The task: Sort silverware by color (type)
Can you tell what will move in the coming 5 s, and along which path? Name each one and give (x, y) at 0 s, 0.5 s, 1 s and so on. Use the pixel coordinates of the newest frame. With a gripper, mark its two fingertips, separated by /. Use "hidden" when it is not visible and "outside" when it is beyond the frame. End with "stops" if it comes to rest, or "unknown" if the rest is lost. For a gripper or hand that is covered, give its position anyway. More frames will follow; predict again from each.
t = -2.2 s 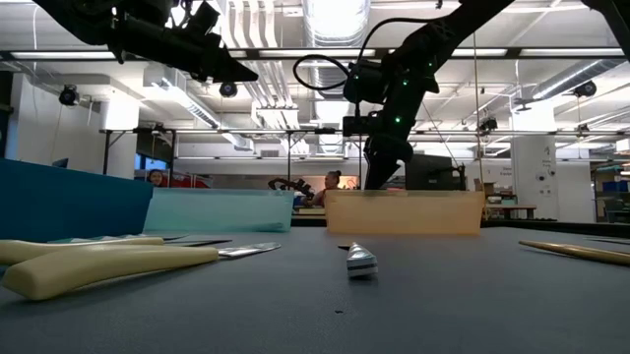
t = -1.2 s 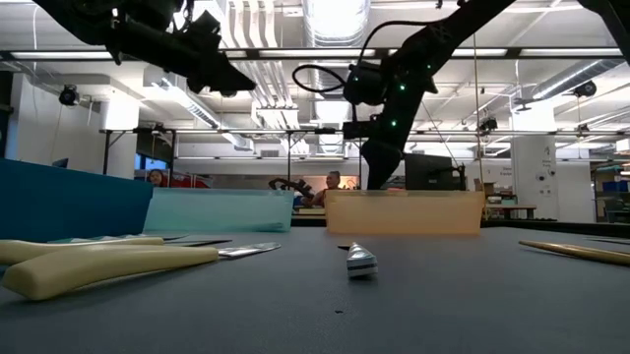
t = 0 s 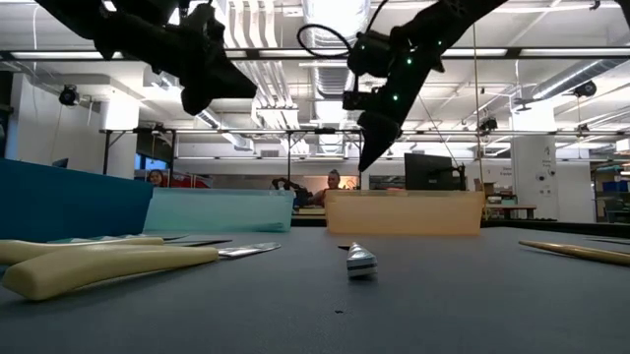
robot's left gripper: (252, 94)/(253, 90) (247, 94)/(248, 90) (248, 108)/(249, 104) (223, 98)/(222, 95) (212, 70)/(210, 67) (221, 62)/(219, 60) (231, 59)/(229, 58) (235, 53)/(233, 53) (235, 53)/(233, 52) (238, 58)/(237, 58) (238, 59)/(237, 58)
robot's right gripper: (362, 169)/(362, 169) (351, 159)/(351, 159) (330, 144)/(330, 144) (333, 133)/(333, 133) (351, 104)/(351, 104) (391, 112)/(391, 112) (475, 116)/(475, 116) (594, 183)/(594, 183) outside outside outside

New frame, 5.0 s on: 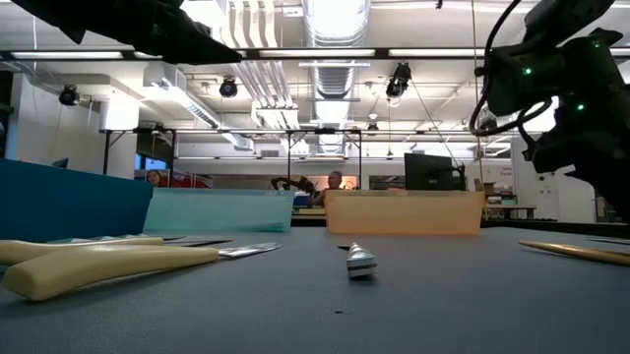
cream-handled knife: (626, 242) (626, 242) (625, 242) (621, 243) (618, 243) (618, 243) (615, 244) (609, 245) (566, 203) (489, 149) (398, 91)
robot's right gripper: outside outside outside (607, 217)/(607, 216) (616, 205)/(624, 203) outside outside (628, 251)/outside (579, 211)/(580, 211) (442, 138)/(443, 139) (376, 70)/(376, 71)

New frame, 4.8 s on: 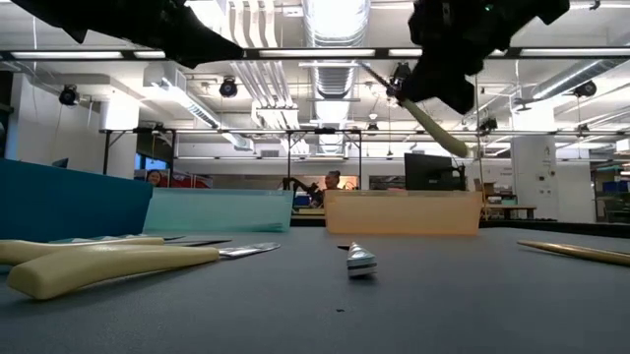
cream-handled knife: (421, 115) (363, 56) (318, 28) (281, 23) (269, 24) (265, 32) (265, 34) (264, 35) (247, 29) (248, 37) (236, 37)
robot's left gripper: (241, 54)/(240, 53) (242, 49)/(242, 47) (233, 10)/(230, 6) (254, 4)/outside (268, 21)/outside (286, 18)/outside (280, 10)/outside (281, 23)/outside (276, 18)/outside (279, 20)/outside (278, 27)/(277, 26)
robot's right gripper: (398, 102)/(399, 103) (348, 30)/(347, 32) outside outside outside outside outside outside (263, 3)/(263, 4) (261, 17)/(260, 18) (261, 23)/(257, 30)

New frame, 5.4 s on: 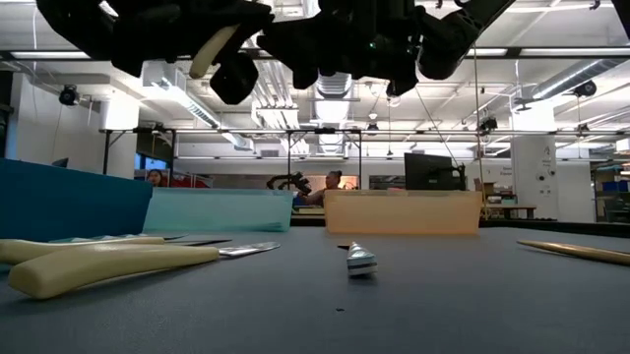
cream-handled knife: (226, 37) (191, 37) (157, 48) (79, 66) (49, 90) (51, 121) (41, 133) (30, 145) (22, 154) hidden hidden
robot's left gripper: (267, 17)/(266, 16) (239, 35)/(239, 34) (197, 59)/(197, 59) (119, 94)/(119, 93) (42, 122)/(43, 122) outside outside outside outside outside outside
robot's right gripper: (263, 33)/(258, 42) (265, 53)/(261, 62) (266, 61)/(262, 70) (266, 61)/(262, 70) (267, 65)/(263, 73) (267, 65)/(263, 74) (267, 66)/(263, 75) (267, 66)/(263, 75) (268, 67)/(263, 77) (269, 73)/(265, 82) (269, 75)/(265, 84)

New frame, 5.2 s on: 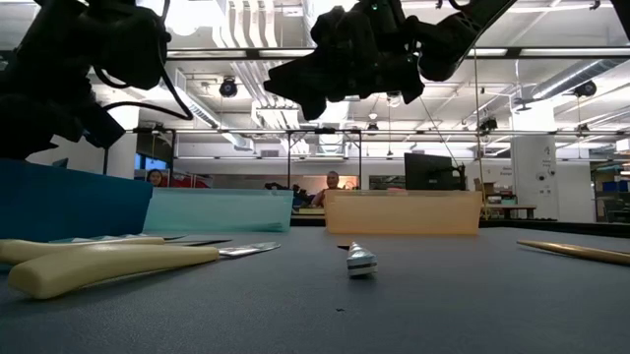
robot's left gripper: outside outside outside outside outside outside (41, 195)/(40, 196) (39, 230)/(38, 230) (31, 226)/(31, 226) outside outside

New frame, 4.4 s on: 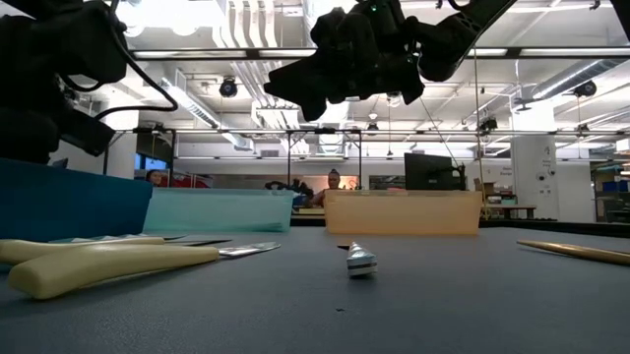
robot's left gripper: outside outside outside outside outside outside outside (79, 147)/(79, 147) (202, 50)/(202, 50) (219, 70)/(219, 70) (225, 79)/(225, 79)
robot's right gripper: (270, 79)/(266, 88) (270, 79)/(266, 88) (269, 78)/(265, 87) (267, 82)/(265, 91) (267, 82)/(265, 91) (267, 82)/(265, 91) (265, 96)/(264, 103) (281, 123)/(281, 127) (329, 132)/(330, 136) (415, 154)/(416, 158) (544, 202)/(546, 204)

